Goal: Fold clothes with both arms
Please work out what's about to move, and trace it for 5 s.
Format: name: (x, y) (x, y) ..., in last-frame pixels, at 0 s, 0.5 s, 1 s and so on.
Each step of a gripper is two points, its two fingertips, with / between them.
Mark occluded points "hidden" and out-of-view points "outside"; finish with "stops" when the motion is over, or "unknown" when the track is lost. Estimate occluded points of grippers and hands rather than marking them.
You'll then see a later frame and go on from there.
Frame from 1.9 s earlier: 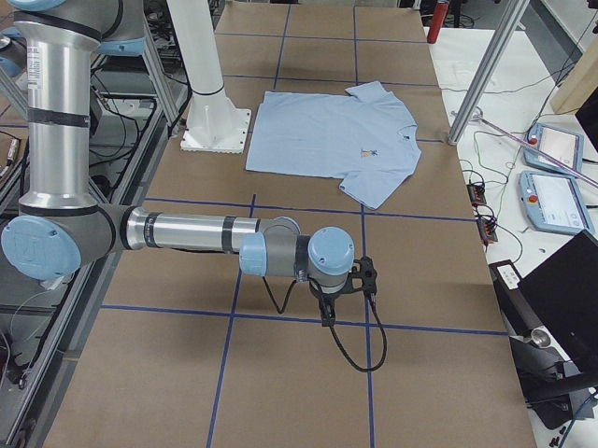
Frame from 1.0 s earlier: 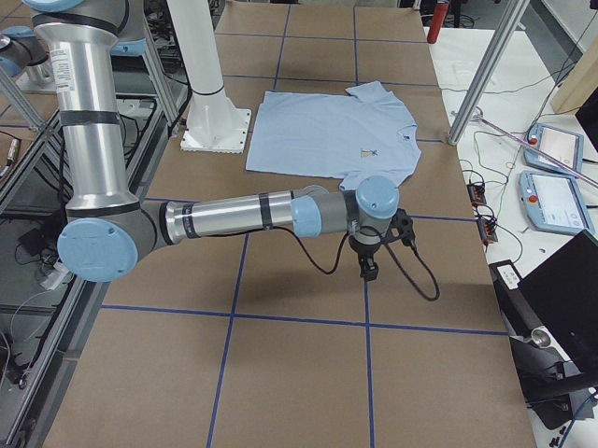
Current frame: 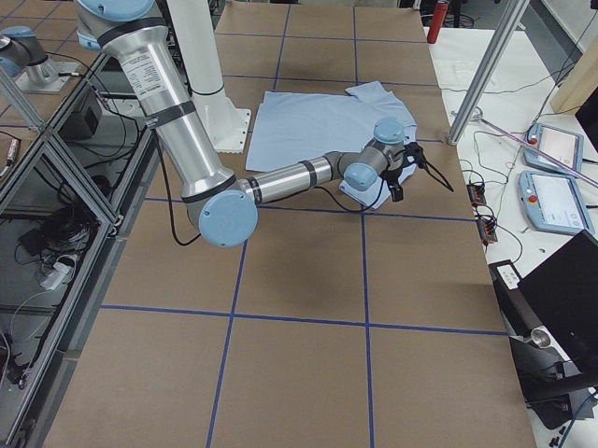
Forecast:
robot's left gripper: outside outside outside outside outside outside outside outside outside outside/(363, 7) (369, 35)/(367, 43)
robot's right gripper: (385, 181)/(395, 202) (375, 181)/(384, 201) (372, 190)/(380, 209) (371, 194)/(378, 212) (372, 199)/(376, 210) (374, 203)/(374, 203) (375, 180)/(375, 180) (370, 146)/(370, 147) (389, 141)/(390, 142) (383, 123)/(387, 136) (364, 112)/(367, 129)

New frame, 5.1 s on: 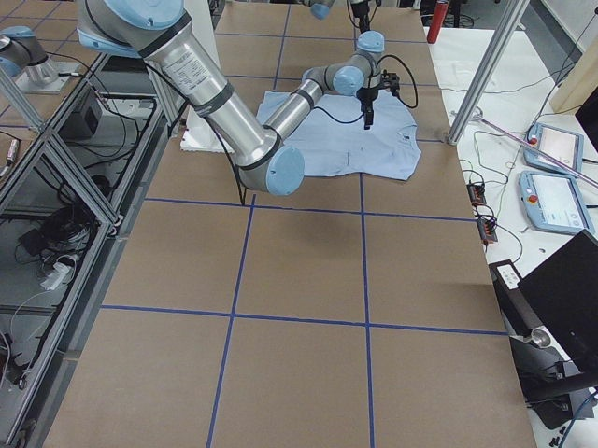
robot's left gripper: (369, 46)/(369, 54) (372, 67)/(375, 76) (375, 73)/(378, 83) (375, 77)/(378, 86) (375, 78)/(377, 86) (376, 80)/(377, 86) (378, 83)/(378, 84) (378, 85)/(378, 85) (375, 113)/(375, 113) (383, 116)/(385, 119) (374, 106)/(381, 115)
robot's right gripper: (360, 113)/(363, 130) (354, 114)/(356, 132) (353, 115)/(355, 133) (352, 116)/(355, 133) (352, 116)/(355, 134) (352, 117)/(355, 135) (352, 119)/(355, 136) (352, 120)/(354, 138) (352, 126)/(355, 143) stops

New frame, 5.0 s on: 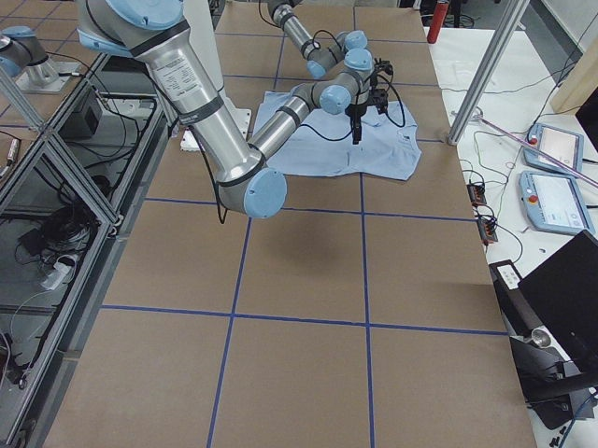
robot's left gripper: (375, 107)/(382, 115) (353, 90)/(357, 99) (329, 67)/(331, 75) (322, 61)/(323, 69) (322, 61)/(322, 69) (322, 61)/(323, 69) (322, 61)/(322, 69) (322, 62)/(323, 70) (321, 62)/(322, 70) (300, 71)/(303, 80) (278, 82)/(282, 91)
robot's right gripper: (352, 127)/(355, 144) (331, 125)/(331, 143) (289, 138)/(285, 155) (260, 153)/(256, 169) (253, 158)/(248, 174) (251, 159)/(247, 173) (249, 165)/(248, 169) (248, 165)/(248, 167) (248, 166)/(248, 166) (252, 159)/(252, 160) (254, 155)/(254, 156)

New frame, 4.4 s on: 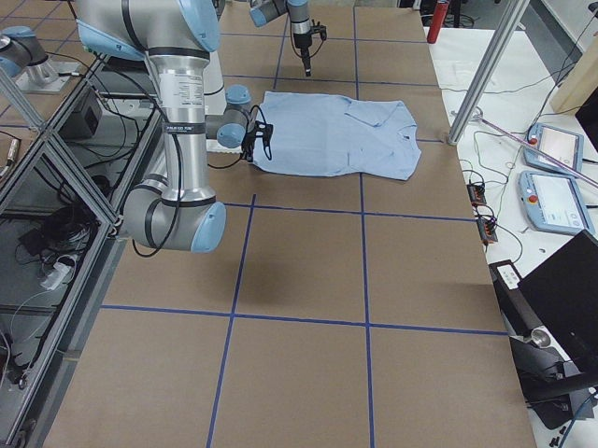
light blue t-shirt: (335, 135) (335, 135) (335, 135) (335, 135) (335, 135) (335, 135) (333, 134) (328, 132) (314, 132) (307, 132) (314, 133)
robot's left gripper: (304, 70)/(306, 78) (280, 80)/(284, 90) (271, 88)/(274, 97) (268, 90)/(271, 99) (268, 93)/(270, 99) (268, 95)/(268, 97) (266, 92)/(266, 92) (257, 88)/(257, 88) (243, 82)/(243, 82) (233, 73)/(233, 74) (249, 72)/(249, 72)
robot's right gripper: (251, 161)/(251, 161) (254, 155)/(254, 156) (254, 155)/(254, 156) (254, 155)/(254, 156) (255, 155)/(254, 156) (255, 156)/(255, 156) (255, 156)/(255, 156) (249, 151)/(248, 151) (231, 147)/(230, 147) (223, 144)/(223, 144) (254, 146)/(254, 146)

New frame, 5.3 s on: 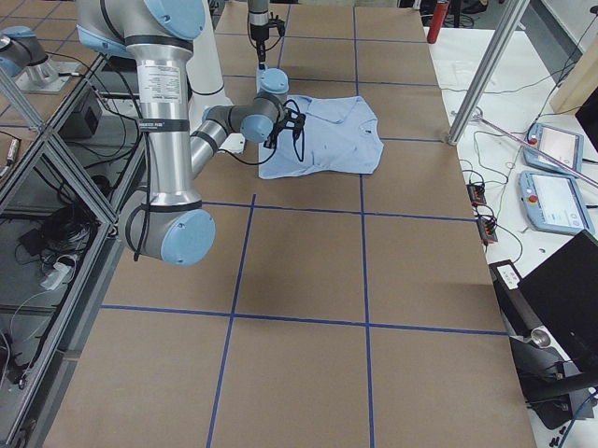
light blue t-shirt: (318, 133) (324, 133) (329, 133) (334, 133) (338, 133) stops
robot's left gripper: (261, 70)/(261, 70) (289, 74)/(289, 74) (316, 74)/(317, 74) (330, 75)/(330, 75) (342, 78)/(342, 79) (347, 80)/(347, 80) (352, 83)/(353, 84) (352, 81)/(356, 88) (350, 76)/(358, 85) (342, 78)/(351, 87) (338, 80)/(347, 89)
robot's right gripper: (272, 146)/(271, 147) (302, 145)/(302, 145) (329, 144)/(329, 144) (355, 148)/(355, 149) (370, 155)/(370, 156) (376, 156)/(376, 157) (374, 152)/(374, 153) (373, 148)/(370, 157) (361, 137)/(357, 156) (322, 153)/(318, 173) (309, 160)/(306, 177)

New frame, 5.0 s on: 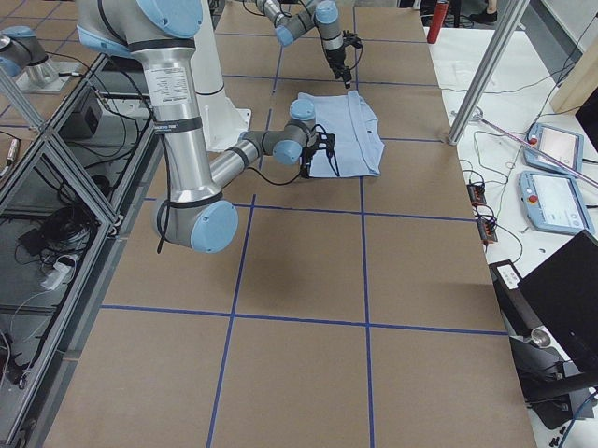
light blue t-shirt: (340, 135) (340, 135) (340, 135) (340, 135) (332, 139) (313, 148) (293, 158) (286, 161) stops
robot's left gripper: (338, 80)/(347, 89) (338, 80)/(347, 89) (338, 80)/(347, 89) (338, 80)/(347, 89) (337, 81)/(346, 89) (335, 83)/(344, 92) (334, 84)/(343, 93) (332, 84)/(340, 93) (302, 94)/(311, 103) (274, 105)/(284, 114) (275, 106)/(284, 114)
robot's right gripper: (309, 160)/(306, 177) (308, 163)/(306, 178) (308, 166)/(306, 178) (307, 173)/(307, 174) (302, 173)/(302, 173) (269, 178)/(269, 178) (230, 180)/(230, 181) (222, 169)/(220, 178) (266, 133)/(261, 154) (290, 119)/(285, 141) (292, 118)/(287, 140)

